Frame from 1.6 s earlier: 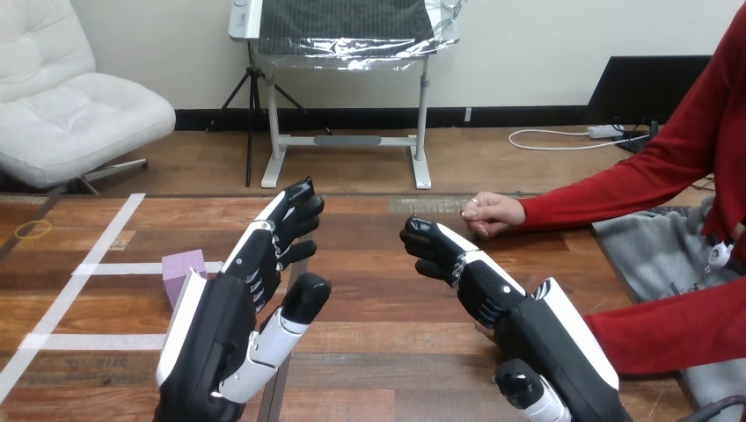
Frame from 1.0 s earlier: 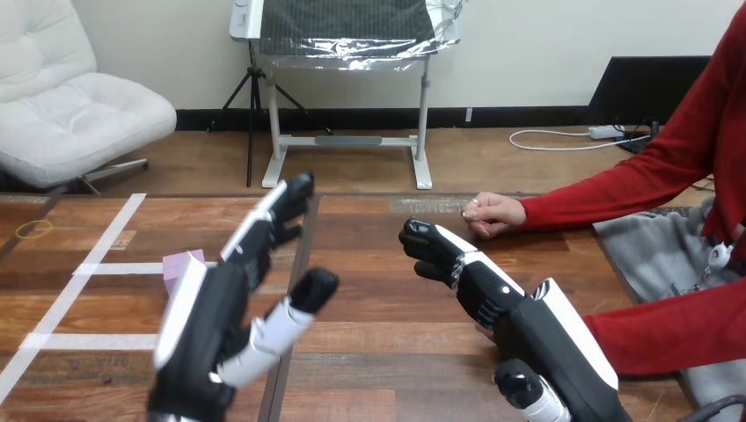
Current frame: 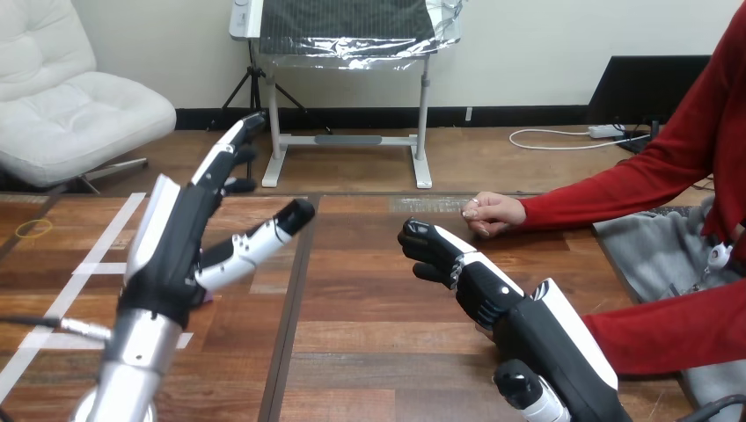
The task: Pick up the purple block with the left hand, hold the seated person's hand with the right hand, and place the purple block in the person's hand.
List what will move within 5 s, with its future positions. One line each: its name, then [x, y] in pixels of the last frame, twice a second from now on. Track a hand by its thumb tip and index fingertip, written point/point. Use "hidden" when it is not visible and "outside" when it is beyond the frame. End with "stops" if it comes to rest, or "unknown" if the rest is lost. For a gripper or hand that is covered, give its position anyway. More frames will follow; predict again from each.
left robot hand: [310, 205]/[265, 114] [302, 208]/[259, 123] [294, 211]/[253, 133] [284, 222]/[244, 150] [270, 239]/[233, 171] [252, 242]/[214, 180] [239, 248]/[197, 187] [226, 273]/[190, 215] [226, 284]/[191, 231] [223, 295]/[190, 239] [219, 305]/[189, 247]

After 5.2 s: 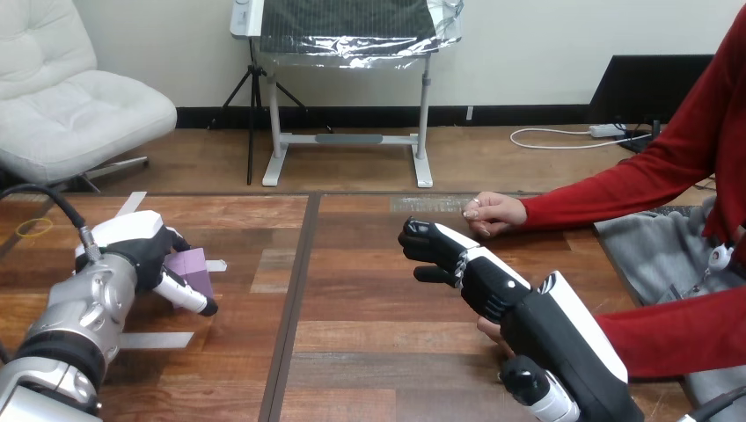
purple block: [186, 280] [186, 280] [187, 281] [188, 284] [190, 288] [195, 290] [201, 288] [201, 287] [206, 282] [216, 273] [234, 248]
left robot hand: [216, 310]/[190, 249] [205, 319]/[190, 252] [200, 320]/[189, 253] [198, 317]/[190, 256] [202, 309]/[194, 259] [208, 306]/[197, 260] [213, 304]/[201, 257] [214, 304]/[201, 257] [219, 300]/[206, 252] [228, 291]/[215, 243] [247, 268]/[233, 220]
right robot hand: [509, 367]/[406, 224] [506, 366]/[403, 223] [506, 365]/[403, 222] [506, 365]/[403, 222] [506, 365]/[403, 222] [506, 365]/[403, 222] [505, 364]/[404, 221] [503, 362]/[407, 220] [505, 338]/[425, 208] [510, 299]/[455, 189] [514, 273]/[492, 171]

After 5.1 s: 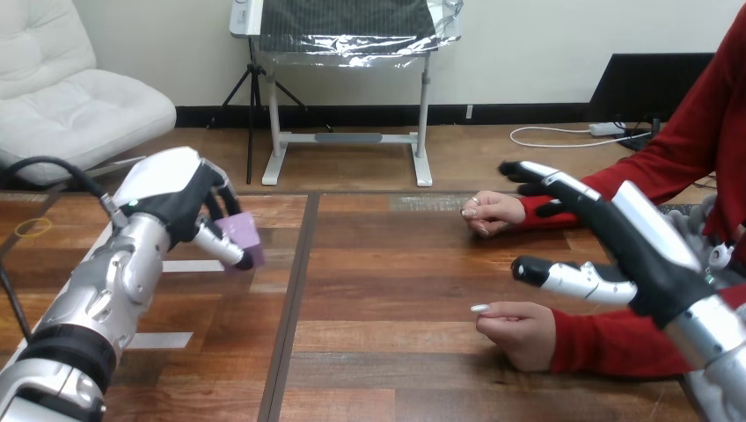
purple block: [238, 242] [261, 222] [275, 209] [280, 197] [285, 187] [288, 179] [287, 176] [287, 173] [283, 171] stops
left robot hand: [251, 263]/[237, 215] [274, 246]/[260, 192] [288, 236]/[276, 179] [292, 226]/[281, 167] [298, 216]/[286, 156] [301, 210]/[289, 148] [300, 207]/[288, 144] [300, 203]/[287, 141] [297, 203]/[283, 139] stops
right robot hand: [514, 268]/[500, 168] [530, 251]/[532, 154] [545, 272]/[547, 162] [559, 304]/[551, 182] [564, 332]/[549, 218] [570, 353]/[551, 249] [577, 365]/[559, 272] [585, 377]/[566, 294] [590, 374]/[576, 303] [596, 375]/[579, 303] [593, 374]/[585, 301]

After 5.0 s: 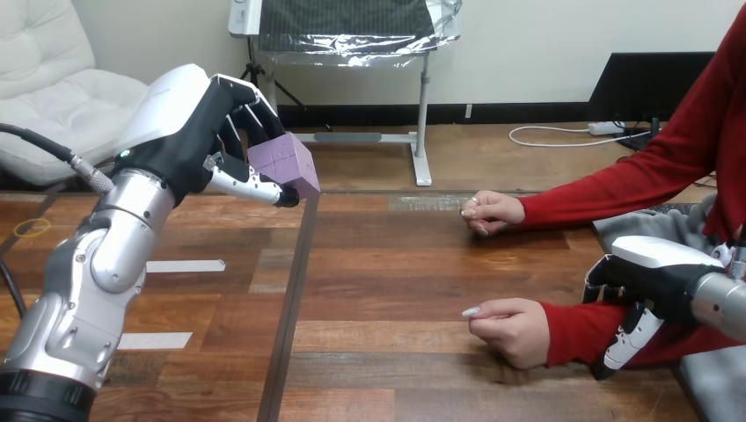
purple block: [283, 168] [283, 167] [283, 165] [287, 164] [305, 163] [327, 174] [351, 192] [373, 211] [390, 216] [400, 215] [405, 214]
left robot hand: [297, 199]/[283, 135] [298, 197]/[282, 134] [298, 195]/[282, 132] [302, 193]/[284, 131] [320, 192]/[300, 131] [342, 202]/[319, 142] [365, 218]/[341, 159] [386, 234]/[363, 179] [403, 238]/[380, 185] [415, 235]/[391, 184] [420, 234]/[395, 184]
right robot hand: [593, 374]/[585, 301] [588, 371]/[581, 297] [582, 368]/[578, 292] [577, 361]/[574, 286] [570, 344]/[571, 271] [558, 319]/[564, 247] [546, 298]/[554, 223] [538, 289]/[542, 211] [529, 288]/[533, 210] [524, 287]/[528, 210] [521, 286]/[527, 210]
human hand on the right: [463, 314]/[471, 328] [457, 316]/[466, 330] [452, 318]/[461, 332] [446, 316]/[455, 332] [437, 302]/[447, 324] [433, 246]/[420, 285] [425, 200]/[391, 260] [408, 187]/[374, 263] [398, 186]/[376, 258] [400, 183]/[386, 248] [405, 183]/[390, 248]

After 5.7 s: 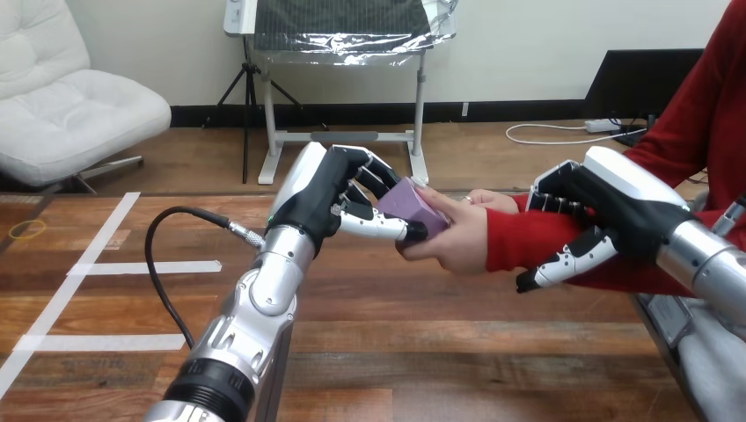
purple block: [411, 213] [416, 221] [411, 213] [408, 210] [409, 218] [410, 229] [432, 263] [471, 288] [483, 292] stops
left robot hand: [427, 232]/[400, 183] [433, 236]/[408, 185] [461, 213]/[436, 165] [470, 196]/[446, 150] [457, 198]/[434, 153] [442, 221]/[418, 173] [437, 231]/[415, 179] [422, 230]/[406, 170] [386, 237]/[383, 162] [347, 266]/[358, 167] [329, 288]/[344, 177]
right robot hand: [518, 284]/[527, 210] [510, 290]/[522, 219] [500, 278]/[511, 211] [497, 265]/[495, 204] [500, 259]/[480, 204] [498, 259]/[476, 193] [495, 249]/[474, 171] [507, 231]/[466, 131] [510, 260]/[447, 129] [506, 315]/[419, 163] [502, 351]/[401, 192]
human hand on the right: [413, 183]/[397, 247] [418, 192]/[400, 254] [414, 182]/[393, 244] [410, 179]/[388, 242] [410, 185]/[388, 250] [411, 195]/[393, 262] [433, 227]/[415, 292] [479, 255]/[454, 313] [495, 260]/[462, 316] stops

